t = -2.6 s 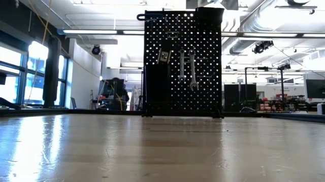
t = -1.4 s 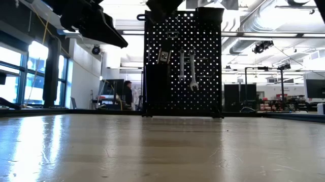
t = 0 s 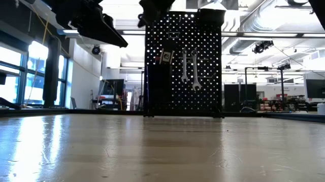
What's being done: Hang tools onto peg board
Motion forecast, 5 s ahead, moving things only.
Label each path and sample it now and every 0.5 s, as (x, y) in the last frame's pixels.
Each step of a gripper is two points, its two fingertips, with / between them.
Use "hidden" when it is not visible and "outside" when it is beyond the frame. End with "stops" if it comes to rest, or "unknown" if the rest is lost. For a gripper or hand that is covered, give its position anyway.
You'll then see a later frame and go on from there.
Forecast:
black clamp: hidden hidden hidden hidden hidden hidden hidden (320, 118) (315, 118) (309, 118) (304, 119)
robot's left gripper: (127, 45)/(124, 45) (127, 45)/(123, 44) (134, 31)/(128, 25) (166, 37)/(162, 28) (205, 51)/(204, 40) (209, 46)/(208, 32) (207, 53)/(206, 42) (204, 62)/(203, 52) (203, 62)/(202, 52) stops
robot's right gripper: (139, 25)/(143, 24) (148, 4)/(151, 3) outside outside outside outside outside outside outside outside (318, 91)/(320, 98)

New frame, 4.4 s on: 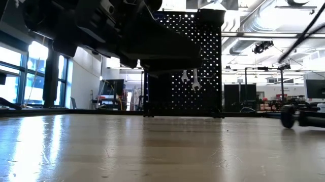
black clamp: (310, 118) (305, 119) (300, 119) (295, 120) (287, 121) (279, 122) (242, 123) (236, 123) (230, 123) (231, 123) (233, 119)
robot's left gripper: (202, 62)/(200, 52) (202, 63)/(200, 52) (202, 63)/(201, 53) (202, 63)/(200, 51) (201, 65)/(201, 55) (201, 65)/(201, 55) (192, 86)/(194, 79) (188, 91)/(192, 88) (195, 91)/(198, 86) (217, 112)/(223, 109) (219, 117)/(220, 117)
robot's right gripper: outside (309, 89)/(312, 97) outside (324, 112)/outside (315, 94)/(310, 108) (308, 107)/(307, 119) (260, 79)/(256, 99) (266, 83)/(261, 101) (263, 84)/(258, 100) stops

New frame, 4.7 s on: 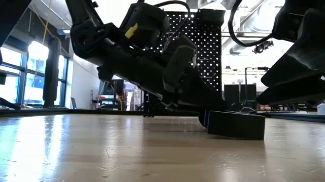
black clamp: (233, 123) (233, 117) (230, 99) (223, 70) (216, 42) (201, 10) hidden hidden hidden hidden hidden
robot's left gripper: (217, 115)/(224, 113) (219, 117)/(220, 117) (216, 105)/(217, 105) (215, 74)/(216, 73) (212, 54)/(213, 53) (205, 7)/(206, 5) outside outside outside outside outside
robot's right gripper: (262, 85)/(258, 102) (262, 85)/(258, 101) (279, 66)/(266, 83) (281, 67)/(268, 83) (274, 36)/(263, 40) outside outside outside outside outside outside

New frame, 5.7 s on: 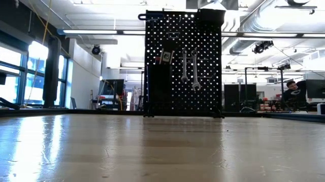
robot's left gripper: outside outside outside outside outside outside (156, 5)/outside (143, 16)/(137, 6) (139, 25)/(133, 18) (144, 29)/(139, 22) (144, 31)/(139, 26)
robot's right gripper: outside outside outside outside outside outside outside outside (170, 8)/(173, 6) (177, 2)/(179, 3) outside

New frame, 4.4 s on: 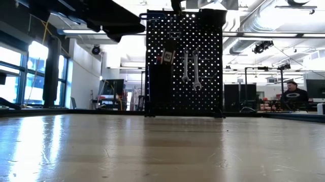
black pegboard: (184, 63) (186, 60) (188, 56) (188, 56) (188, 55) (189, 53) stops
small silver wrench: (186, 67) (189, 69) (192, 71) (191, 71) (191, 76) (200, 97) (209, 118) stops
large silver wrench: (196, 71) (200, 72) (203, 74) (202, 75) (203, 79) (217, 99) (232, 119) (244, 121) stops
robot's left gripper: (144, 28)/(140, 21) (143, 31)/(139, 25) (144, 32)/(141, 27) (145, 31)/(142, 26) (145, 32)/(141, 27) (144, 33)/(141, 27) (144, 33)/(141, 28) (144, 33)/(141, 28) (144, 33)/(141, 28) (143, 42)/(140, 38) (129, 29)/(131, 31)
robot's right gripper: (175, 3)/(177, 2) outside outside outside outside stops

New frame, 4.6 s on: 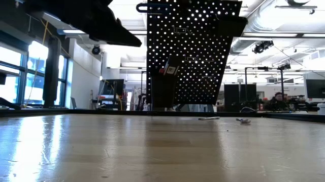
robot's left gripper: (141, 44)/(140, 42) (127, 26)/(130, 28) (136, 36)/(139, 37) (144, 46)/(147, 47) (155, 47)/(157, 48) (156, 49)/(157, 49) (157, 49)/(157, 49) (157, 47)/(157, 47) stops

